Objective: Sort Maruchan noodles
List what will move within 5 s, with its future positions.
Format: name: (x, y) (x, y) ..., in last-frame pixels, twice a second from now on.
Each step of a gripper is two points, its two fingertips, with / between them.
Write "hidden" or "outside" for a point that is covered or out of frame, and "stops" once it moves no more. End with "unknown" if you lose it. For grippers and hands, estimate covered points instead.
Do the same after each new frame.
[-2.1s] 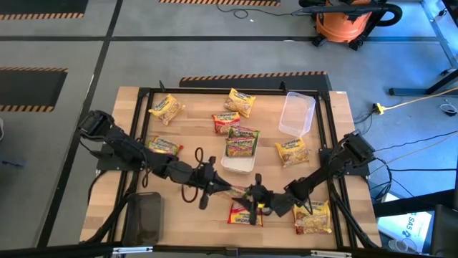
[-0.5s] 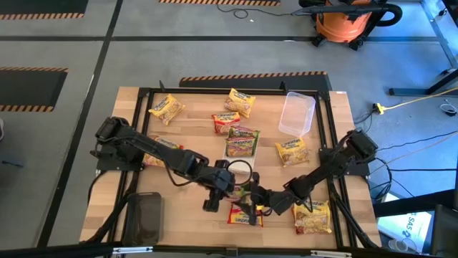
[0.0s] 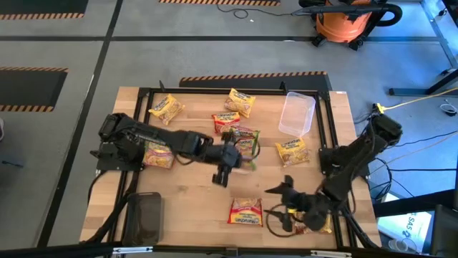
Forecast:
green and pink noodle packet: (242, 163) (241, 157) (241, 153) (241, 153) (241, 153) (241, 152) (241, 151) (240, 153) (239, 154) stops
robot's left gripper: (239, 157)/(238, 162) (239, 147)/(238, 152) (241, 150)/(240, 158) (240, 145)/(239, 155) (238, 150)/(237, 159) (237, 154)/(237, 158) (239, 148)/(239, 153) (241, 151)/(241, 156) (237, 148)/(237, 156) (231, 144)/(232, 153) (217, 142)/(219, 151)
robot's right gripper: (264, 209)/(266, 193) (274, 211)/(277, 195) (274, 210)/(277, 194) (274, 210)/(277, 194) (274, 210)/(277, 194) (274, 210)/(277, 194) (274, 210)/(277, 194) (274, 211)/(277, 195) (274, 210)/(277, 194) (274, 209)/(277, 193) (267, 184)/(273, 171)

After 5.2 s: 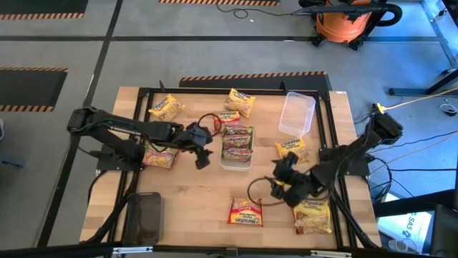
green and pink noodle packet: (161, 153) (161, 153) (161, 153) (160, 153) (158, 152) hidden (182, 165) (194, 172) (205, 184) (206, 187) (208, 188)
robot's left gripper: (210, 143)/(213, 152) (205, 144)/(209, 152) (181, 146)/(187, 153) (158, 153)/(165, 160) (164, 158)/(168, 167) (151, 156)/(155, 165) (177, 171)/(179, 179) (187, 172)/(189, 181) (205, 187)/(206, 196) (191, 188)/(193, 197) (193, 188)/(194, 198)
robot's right gripper: (265, 175)/(271, 161) (264, 159)/(269, 145) (264, 157)/(268, 144) (262, 158)/(265, 146) (257, 170)/(261, 158) (254, 178)/(257, 165) (254, 180)/(258, 167) (255, 192)/(256, 179) (241, 207)/(243, 193) (221, 197)/(227, 189) (216, 191)/(224, 185)

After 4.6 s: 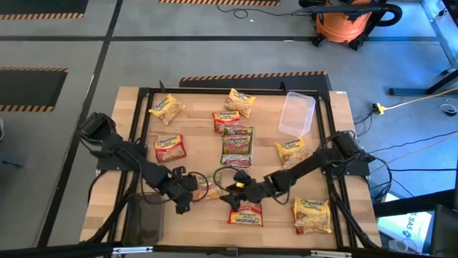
green and pink noodle packet: (205, 187) (209, 188) (212, 188) (217, 189) (216, 192) (213, 192) (210, 193) (213, 190) (218, 174) (228, 152) (235, 145)
robot's left gripper: (191, 188)/(192, 198) (194, 189)/(195, 198) (203, 189)/(204, 198) (205, 191)/(205, 200) (201, 192)/(200, 202) (207, 192)/(206, 203) (210, 189)/(209, 203) (211, 189)/(210, 197) (211, 174)/(211, 181) (227, 145)/(227, 151) (231, 149)/(231, 155)
robot's right gripper: (219, 196)/(225, 188) (216, 191)/(224, 186) (213, 193)/(220, 186) (211, 196)/(214, 190) (218, 202)/(219, 197) (218, 207)/(218, 201) (213, 201)/(213, 196) (211, 200)/(212, 190) (239, 199)/(241, 185) (259, 190)/(263, 179) (266, 191)/(270, 181)

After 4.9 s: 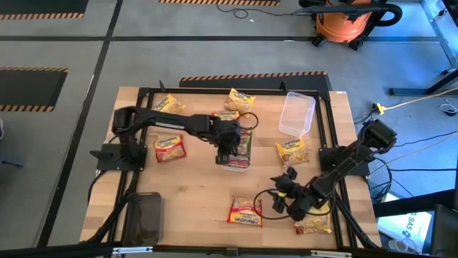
green and pink noodle packet: (235, 144) (235, 151) stops
red and yellow noodle packet: (245, 211) (245, 211) (245, 211) (245, 211) (245, 211) (245, 211) (244, 211) (244, 208) (246, 206) (246, 206) (241, 202)
robot's left gripper: (231, 146)/(231, 152) (231, 150)/(231, 158) (233, 145)/(233, 154) (220, 171)/(220, 181) (219, 202)/(218, 213) (225, 213)/(224, 223) (231, 213)/(231, 222) (229, 217)/(228, 227) (228, 205)/(228, 214) (231, 202)/(230, 212) (228, 217)/(225, 226)
robot's right gripper: (265, 190)/(270, 180) (263, 192)/(268, 182) (263, 194)/(267, 184) (263, 196)/(267, 186) (261, 206)/(264, 197) (258, 213)/(263, 205) (251, 207)/(256, 199) (244, 201)/(247, 192) (258, 230)/(258, 220) (257, 225)/(259, 216) (250, 204)/(253, 196)

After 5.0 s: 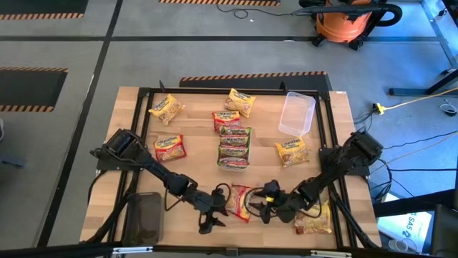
red and yellow noodle packet: (241, 202) (241, 203) (240, 203) (240, 203) (240, 201) (240, 199) (238, 200) (240, 200) (242, 199) (242, 201) (250, 176)
robot's left gripper: (228, 217)/(225, 226) (228, 202)/(227, 212) (229, 207)/(228, 216) (230, 206)/(229, 216) (231, 206)/(230, 215) (233, 205)/(232, 215) (226, 201)/(226, 210) (222, 200)/(223, 209) (230, 196)/(231, 206) (228, 196)/(228, 205) (205, 199)/(203, 210)
robot's right gripper: (250, 204)/(253, 196) (253, 214)/(256, 206) (249, 211)/(256, 203) (247, 215)/(252, 206) (245, 207)/(251, 199) (238, 202)/(244, 195) (239, 204)/(244, 197) (239, 204)/(244, 197) (237, 203)/(243, 195) (238, 201)/(239, 198) (242, 198)/(243, 194)

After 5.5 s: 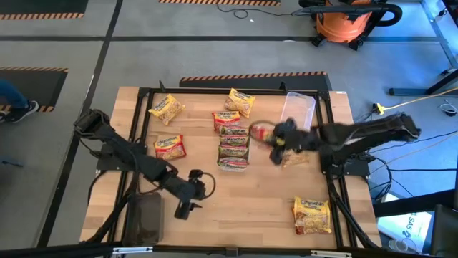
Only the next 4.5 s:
red and yellow noodle packet: (265, 135) (292, 92) (303, 102) (301, 105) (301, 104) (300, 103) stops
robot's left gripper: (205, 197)/(202, 207) (210, 183)/(207, 193) (208, 190)/(206, 200) (210, 193)/(207, 202) (209, 198)/(206, 207) (209, 198)/(206, 207) (211, 196)/(208, 205) (211, 190)/(210, 199) (165, 148)/(172, 154) (164, 146)/(171, 151)
robot's right gripper: (264, 140)/(266, 136) (296, 100)/(298, 96) (298, 103)/(300, 99) (298, 108)/(300, 105) (296, 106)/(299, 99) (300, 102)/(304, 93) (294, 106)/(300, 97) (275, 142)/(280, 132) (264, 190)/(266, 179) (265, 196)/(268, 185)

